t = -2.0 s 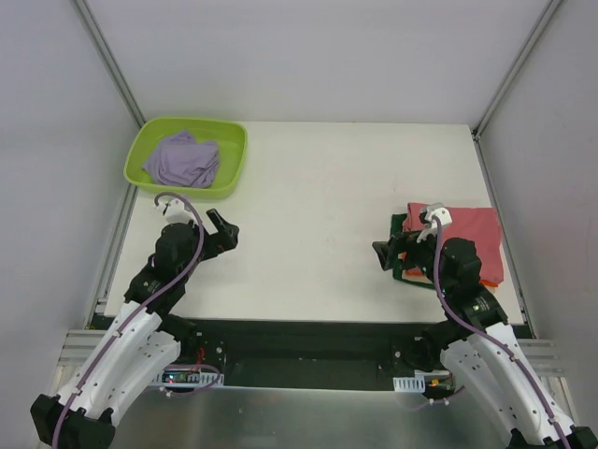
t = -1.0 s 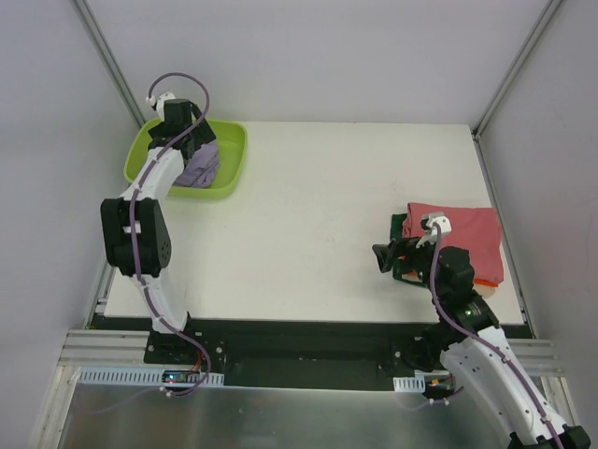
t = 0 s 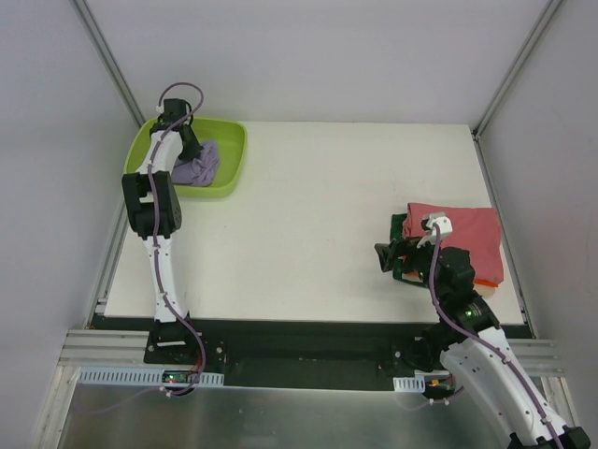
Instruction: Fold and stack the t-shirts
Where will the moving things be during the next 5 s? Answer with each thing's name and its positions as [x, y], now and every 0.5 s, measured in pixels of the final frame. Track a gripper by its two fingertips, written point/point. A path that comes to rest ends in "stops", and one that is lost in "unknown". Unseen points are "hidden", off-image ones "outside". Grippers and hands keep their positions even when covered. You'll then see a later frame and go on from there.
purple t-shirt: [185, 162] [191, 120] [270, 148] [299, 202] [309, 219] [311, 223] [311, 223] [313, 222] [310, 222] [309, 222] [314, 218]
robot's left gripper: [196, 156]/[197, 156] [196, 74]/[197, 73] [246, 67]/[247, 67] [313, 134]/[315, 134] [299, 201]/[322, 197] [240, 281]/[268, 273] [259, 271]/[274, 266] [256, 263]/[257, 263] [241, 254]/[242, 253] stops
robot's right gripper: [377, 244]/[406, 238] [378, 244]/[407, 237] [380, 243]/[409, 235] [381, 242]/[410, 235] [376, 246]/[405, 240] [373, 248]/[402, 243] [374, 249]/[403, 243] [372, 250]/[401, 244] [362, 217]/[392, 224] [360, 198]/[382, 204] [363, 191]/[363, 191]

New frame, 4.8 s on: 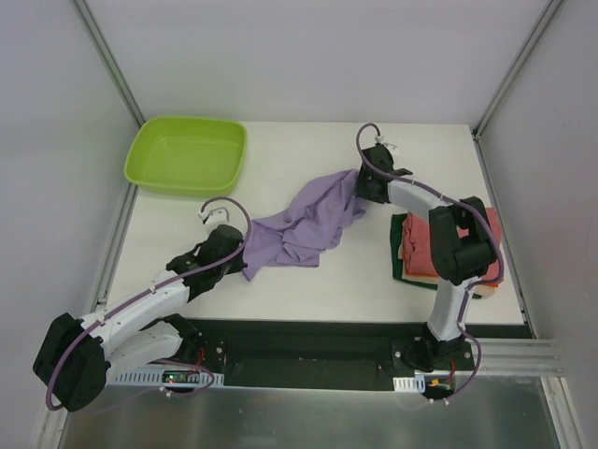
purple t-shirt: [309, 222] [321, 212] [322, 210] [315, 221] [308, 236] [301, 249] stops
robot's left gripper: [239, 257]/[240, 256] [234, 252]/[235, 252] [194, 192]/[195, 192] [128, 191]/[128, 191] [182, 216]/[183, 216] [200, 245]/[201, 244] [199, 237]/[199, 237] [210, 247]/[211, 247] [209, 244]/[210, 243] stops
robot's right gripper: [359, 192]/[372, 196] [374, 179]/[374, 179] [436, 150]/[436, 150] [463, 157]/[463, 157] [375, 168]/[375, 168] [344, 177]/[373, 175] [342, 260]/[370, 252] [340, 288]/[368, 279] [346, 296]/[375, 289] [356, 294]/[385, 291] [365, 293]/[380, 293]

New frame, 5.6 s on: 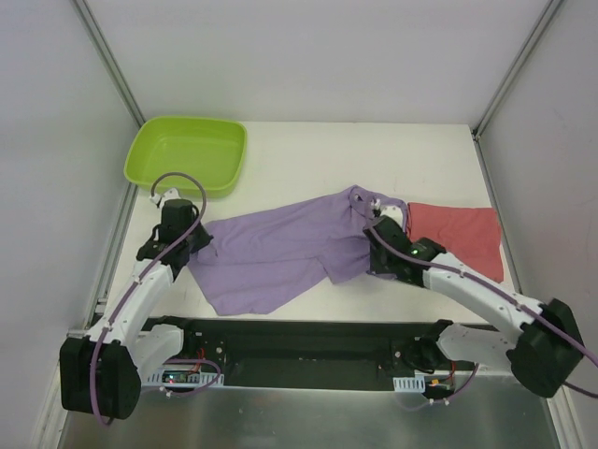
purple t-shirt: [298, 248] [308, 218] [325, 215] [324, 235] [310, 251] [296, 268] stops
robot's left gripper: [205, 234]/[206, 233] [182, 175]/[183, 175] [122, 164]/[123, 164] [94, 153]/[95, 153] [186, 183]/[197, 174] [182, 203]/[209, 184] [189, 228]/[207, 214] [193, 229]/[203, 220] [195, 222]/[202, 216] [198, 225]/[204, 220] [196, 227]/[204, 220]
robot's right gripper: [377, 262]/[377, 262] [430, 163]/[430, 163] [505, 123]/[505, 123] [580, 109]/[580, 109] [400, 109]/[401, 108] [367, 154]/[398, 150] [324, 252]/[349, 241] [323, 258]/[348, 247] [328, 264]/[353, 253] stops

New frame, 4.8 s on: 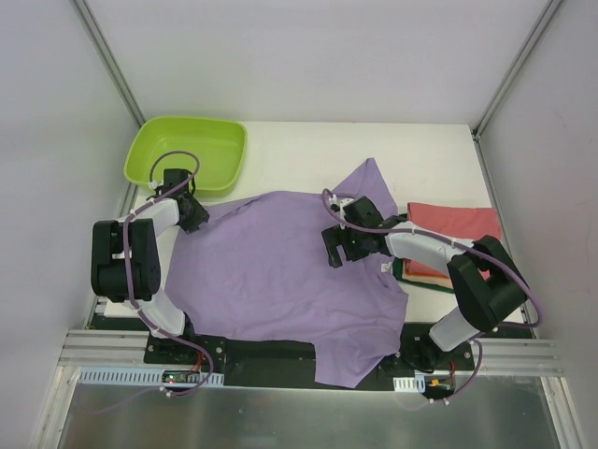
purple t-shirt: [295, 268] [295, 268] [295, 268] [295, 268] [295, 268] [295, 268] [295, 268] [295, 268] [295, 269] [293, 275] [292, 281]
robot's left gripper: [197, 226]/[205, 220] [195, 230]/[203, 223] [195, 216]/[199, 212] [198, 213]/[198, 212] [198, 214]/[198, 213] [199, 215]/[200, 214] [201, 214]/[201, 214] [201, 214]/[202, 214] [200, 215]/[201, 214] [195, 222]/[196, 222] [177, 225]/[178, 224]
robot's right gripper: [331, 263]/[356, 252] [332, 261]/[357, 252] [332, 259]/[357, 251] [332, 259]/[357, 251] [342, 189]/[370, 188] [345, 157]/[371, 163] [344, 159]/[368, 165] [353, 163]/[360, 166] [367, 176]/[367, 176] [384, 187]/[384, 187] [390, 208]/[390, 208]

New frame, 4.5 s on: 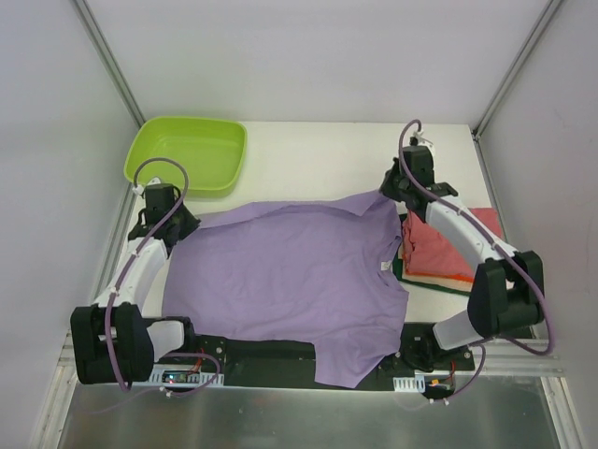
robot's left gripper: [195, 222]/[196, 221] [177, 225]/[178, 224] [177, 228]/[178, 227] [177, 236]/[178, 236] [163, 250]/[186, 226] [191, 249]/[212, 227] stops
robot's right gripper: [383, 186]/[383, 186] [390, 207]/[390, 207] [385, 238]/[385, 238] [380, 258]/[381, 259] [374, 276]/[398, 277] [318, 292]/[336, 283] [331, 275]/[351, 268] [349, 264]/[369, 252] [326, 290]/[337, 274] [345, 278]/[356, 266] [352, 273]/[358, 267]

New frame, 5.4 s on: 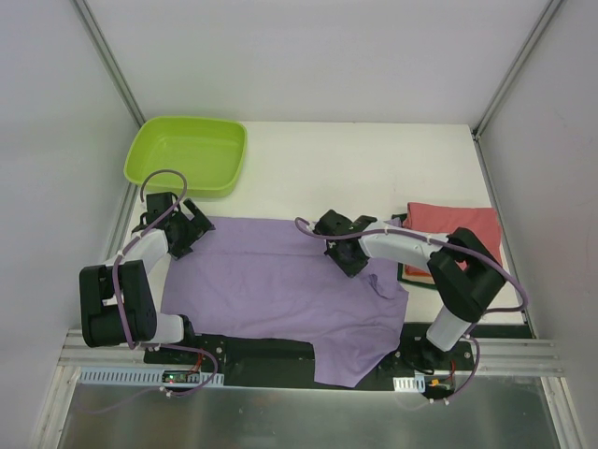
purple t-shirt: [291, 285] [291, 285] [291, 285] [290, 285] [287, 282] [282, 272] [281, 257] [282, 255] [282, 254] [283, 249] [283, 246]
robot's left gripper: [191, 248]/[213, 226] [191, 247]/[213, 226] [191, 247]/[213, 226] [190, 248]/[212, 226] [186, 246]/[207, 224] [179, 247]/[198, 223] [176, 243]/[195, 218] [173, 241]/[191, 216] [187, 272]/[203, 245] [186, 252]/[201, 226] [177, 261]/[192, 234]
robot's right gripper: [355, 272]/[355, 272] [344, 277]/[344, 277] [326, 288]/[337, 282] [332, 263]/[361, 255] [336, 255]/[364, 251] [323, 227]/[349, 226] [316, 201]/[341, 203] [331, 214]/[357, 213] [320, 251]/[346, 246] [321, 239]/[348, 237] [322, 242]/[348, 240]

